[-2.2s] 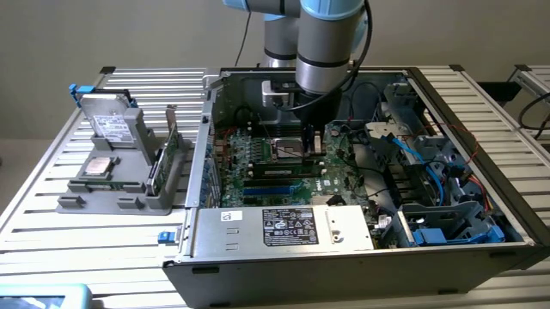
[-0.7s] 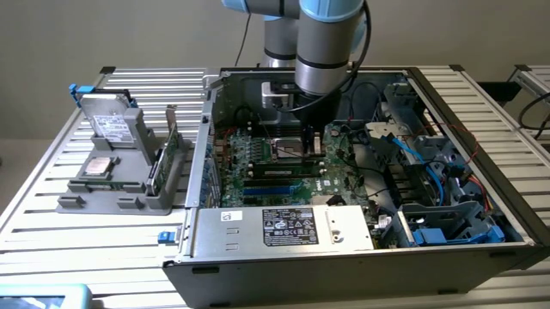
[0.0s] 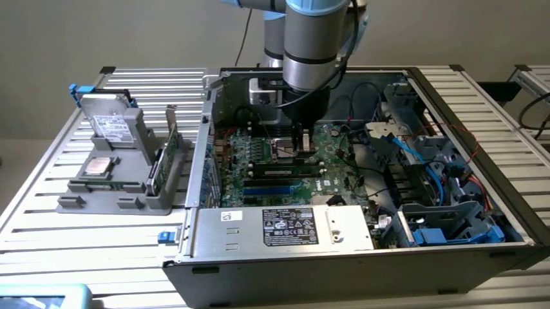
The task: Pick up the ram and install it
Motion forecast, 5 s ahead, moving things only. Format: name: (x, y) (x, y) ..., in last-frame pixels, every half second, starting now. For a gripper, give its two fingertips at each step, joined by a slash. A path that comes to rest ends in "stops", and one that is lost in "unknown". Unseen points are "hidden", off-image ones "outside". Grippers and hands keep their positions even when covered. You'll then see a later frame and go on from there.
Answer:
gripper: (298, 163)/(298, 164) (287, 164)/(287, 164) (283, 164)/(283, 165) (282, 165)/(282, 165) (282, 166)/(282, 166) (281, 166)/(281, 167) (281, 167)/(281, 167) (282, 166)/(282, 166) (283, 162)/(283, 162) (288, 162)/(288, 162) (292, 162)/(292, 163)

